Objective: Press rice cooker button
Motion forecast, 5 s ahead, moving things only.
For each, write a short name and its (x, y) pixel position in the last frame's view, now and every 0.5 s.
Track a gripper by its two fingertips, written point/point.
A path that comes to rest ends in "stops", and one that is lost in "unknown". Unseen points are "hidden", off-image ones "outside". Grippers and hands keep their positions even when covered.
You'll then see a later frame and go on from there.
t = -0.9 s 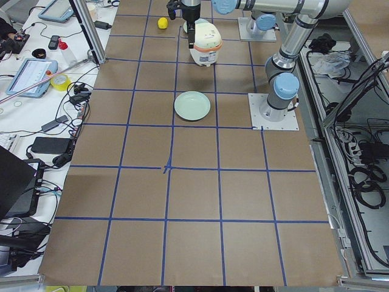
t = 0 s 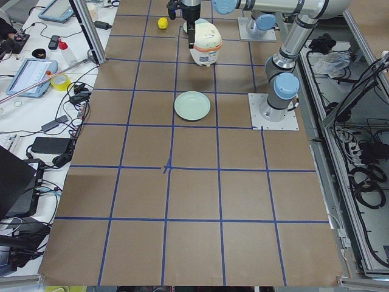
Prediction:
robot's right gripper: outside outside outside outside outside outside (199, 11)/(199, 10) (200, 20)/(200, 20) (199, 25)/(199, 25) stops

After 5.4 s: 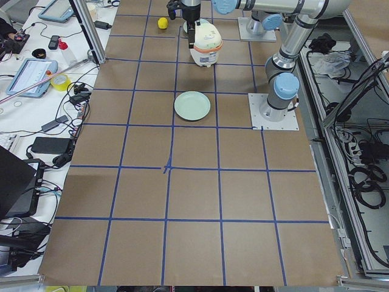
robot's right gripper: (199, 26)/(199, 26) (200, 24)/(200, 24) (202, 25)/(202, 25) (202, 26)/(202, 26) (202, 27)/(202, 27) (201, 19)/(201, 19) (192, 3)/outside outside outside stops

